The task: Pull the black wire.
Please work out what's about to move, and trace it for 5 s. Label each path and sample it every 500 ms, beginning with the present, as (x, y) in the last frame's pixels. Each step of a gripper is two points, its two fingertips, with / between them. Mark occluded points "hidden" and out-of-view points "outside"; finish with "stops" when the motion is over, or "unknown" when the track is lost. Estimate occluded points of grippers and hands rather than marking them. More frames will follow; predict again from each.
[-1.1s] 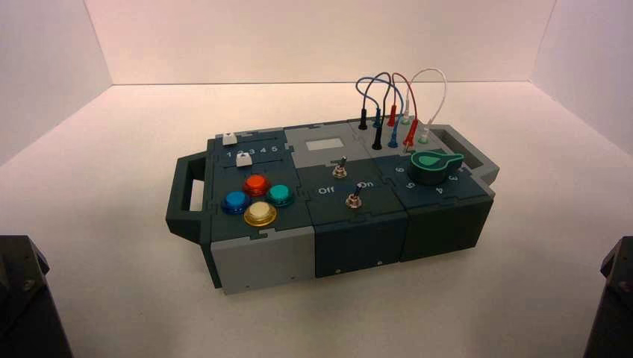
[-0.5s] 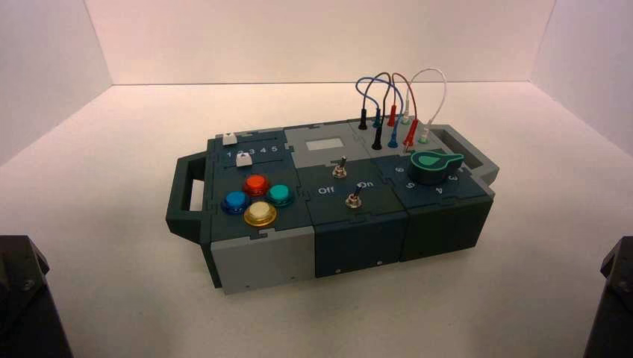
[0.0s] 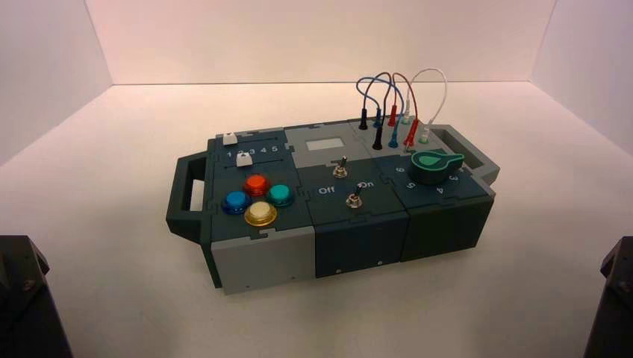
robot's left gripper: outside (160, 19)/(160, 19) (195, 46)/(195, 46) (237, 62)/(237, 62) (243, 73)/(243, 73) stops
robot's right gripper: outside (498, 12)/(500, 12) (434, 52)/(473, 57) (394, 94)/(435, 95) (371, 121)/(413, 119) (361, 130)/(402, 127) (362, 124)/(402, 121) (358, 138)/(398, 134) (370, 139)/(379, 138) (371, 105)/(379, 105) (354, 112)/(362, 111)

